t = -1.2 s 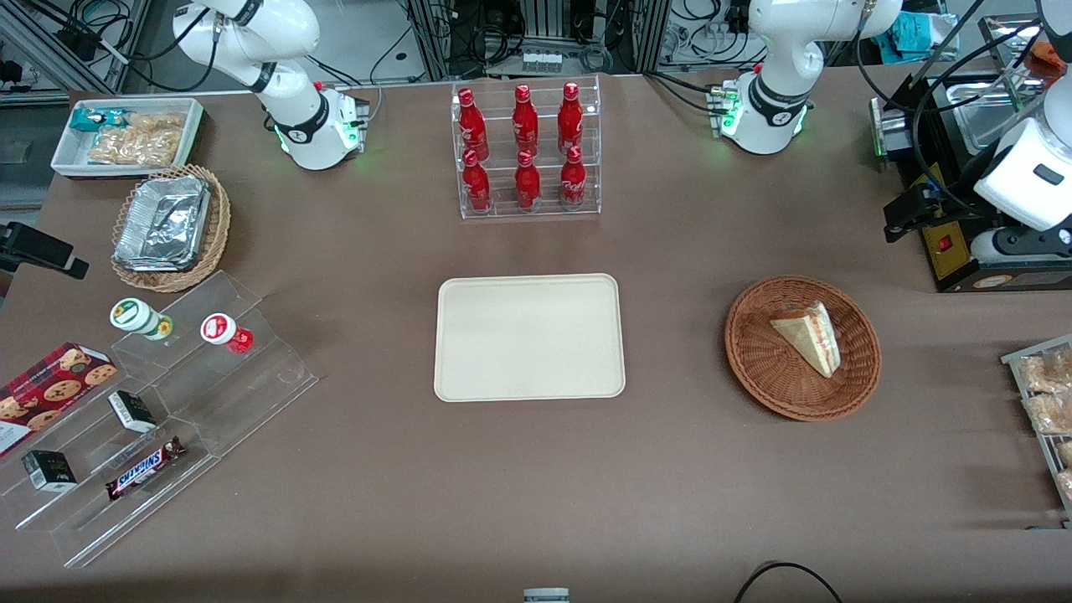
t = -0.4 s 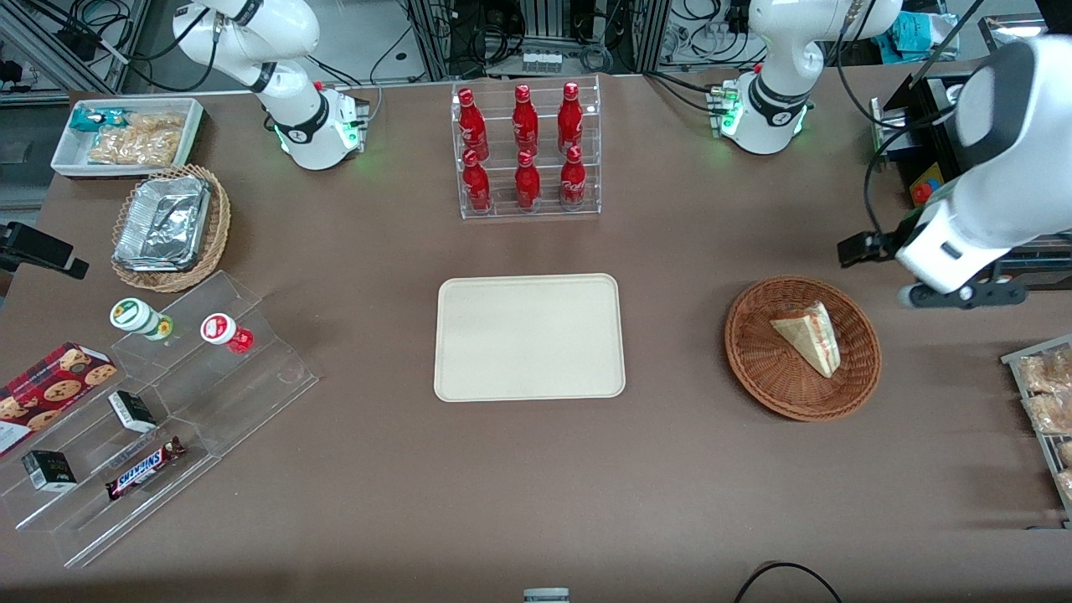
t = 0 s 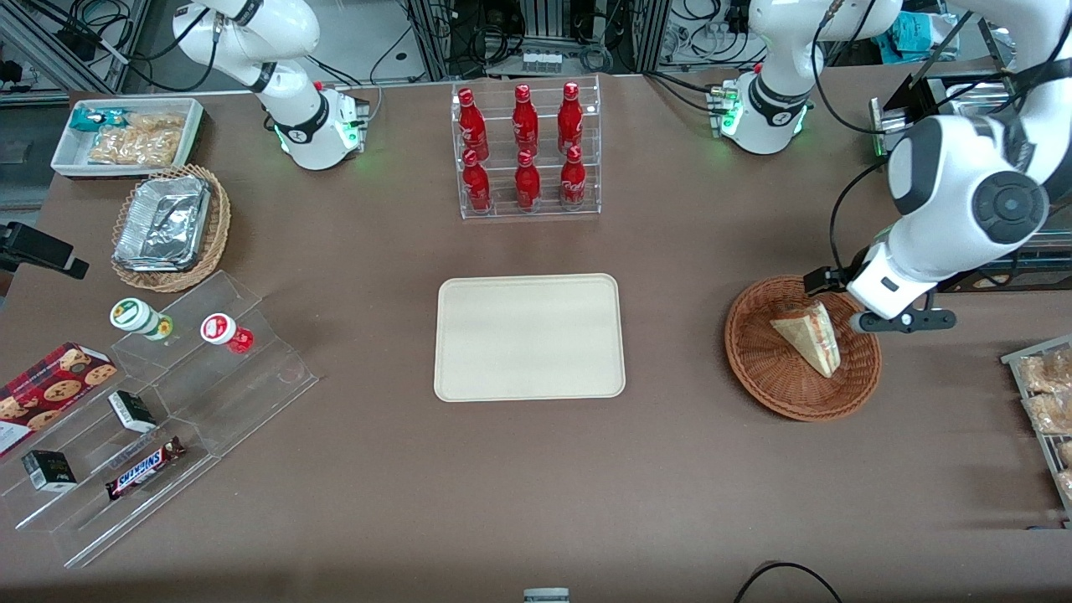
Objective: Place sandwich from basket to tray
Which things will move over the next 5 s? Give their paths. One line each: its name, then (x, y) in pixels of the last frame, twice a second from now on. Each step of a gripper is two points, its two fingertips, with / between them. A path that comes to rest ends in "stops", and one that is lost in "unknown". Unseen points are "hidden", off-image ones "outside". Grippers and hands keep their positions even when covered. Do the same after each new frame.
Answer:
wrapped triangular sandwich: (811, 337) (811, 337) (811, 337) (811, 336) (813, 333) (763, 334) (663, 340) (600, 340) (555, 338) (529, 337) (529, 337)
gripper: (811, 293)/(865, 291) (799, 312)/(843, 296) (807, 332)/(837, 301) (794, 336)/(819, 305) (802, 327)/(809, 317) (782, 302)/(788, 298) (661, 310)/(668, 308) (568, 314)/(574, 312) (526, 312)/(533, 310) (518, 315)/(539, 310) (522, 312)/(568, 298)

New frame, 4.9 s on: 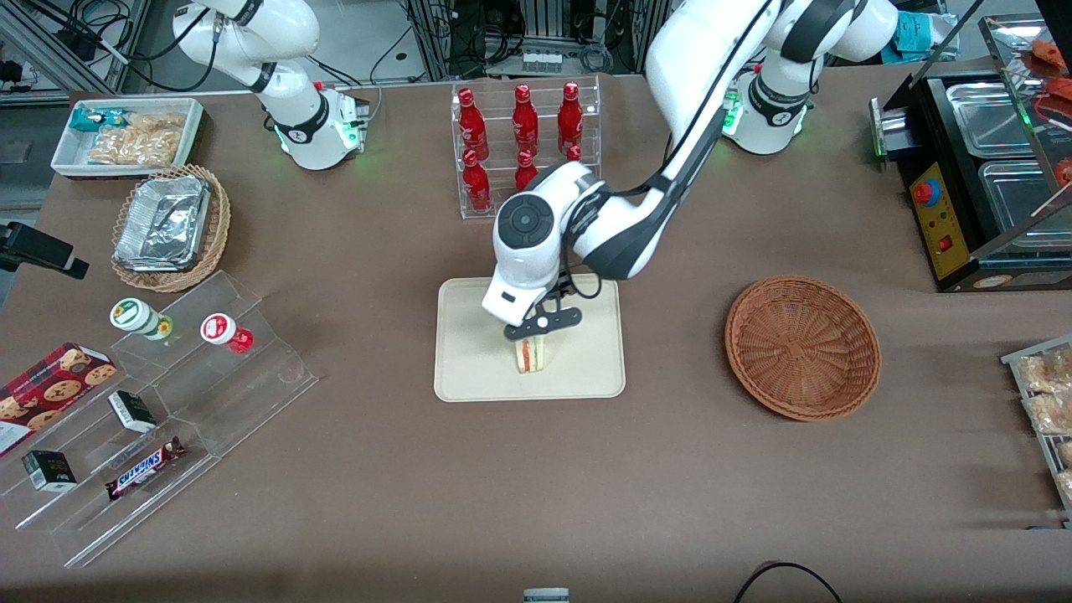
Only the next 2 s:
gripper: (510, 313)/(555, 301) (591, 313)/(639, 297) (676, 298)/(728, 286) (746, 258)/(805, 253) (821, 230)/(884, 232)

